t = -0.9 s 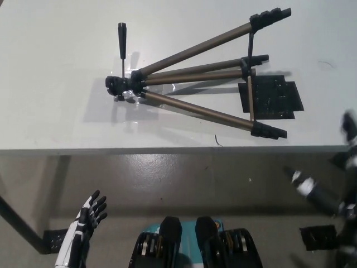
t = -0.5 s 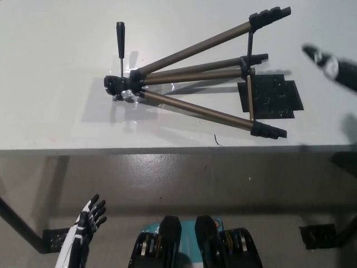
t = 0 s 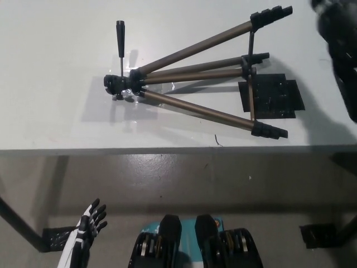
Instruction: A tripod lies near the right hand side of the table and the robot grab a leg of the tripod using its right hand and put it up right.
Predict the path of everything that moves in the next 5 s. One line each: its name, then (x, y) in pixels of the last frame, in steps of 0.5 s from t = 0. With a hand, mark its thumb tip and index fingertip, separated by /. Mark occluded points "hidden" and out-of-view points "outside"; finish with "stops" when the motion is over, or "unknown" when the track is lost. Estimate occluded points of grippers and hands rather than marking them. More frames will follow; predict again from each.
bronze and black tripod: (203, 77) (203, 77) (205, 79) (208, 87) (208, 85) (204, 60) (209, 20) (197, 20) (196, 33) (198, 37) (197, 38)
left robot hand: (85, 216)/(98, 199) (86, 216)/(100, 199) (83, 218)/(97, 201) (81, 223)/(94, 205) (81, 222)/(95, 204) (82, 224)/(95, 207) (83, 232)/(96, 214) (84, 239)/(97, 221) (83, 238)/(97, 220) (81, 231)/(95, 214) (81, 231)/(94, 213)
right robot hand: outside (185, 40)/(181, 0) (214, 86)/(189, 52) (221, 87)/(208, 79) (221, 82)/(209, 77) (218, 58)/(209, 39) (221, 4)/(221, 0) (210, 21)/(209, 9) (206, 50)/(209, 41) (206, 57)/(209, 48) (203, 47)/(223, 21)

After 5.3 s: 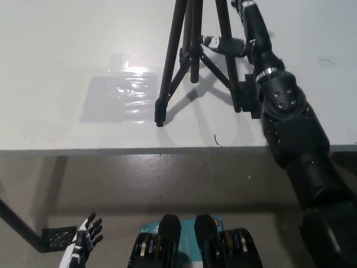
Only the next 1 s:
right robot hand: (200, 39)/(233, 1) (211, 25)/(263, 0) (235, 123)/(286, 68)

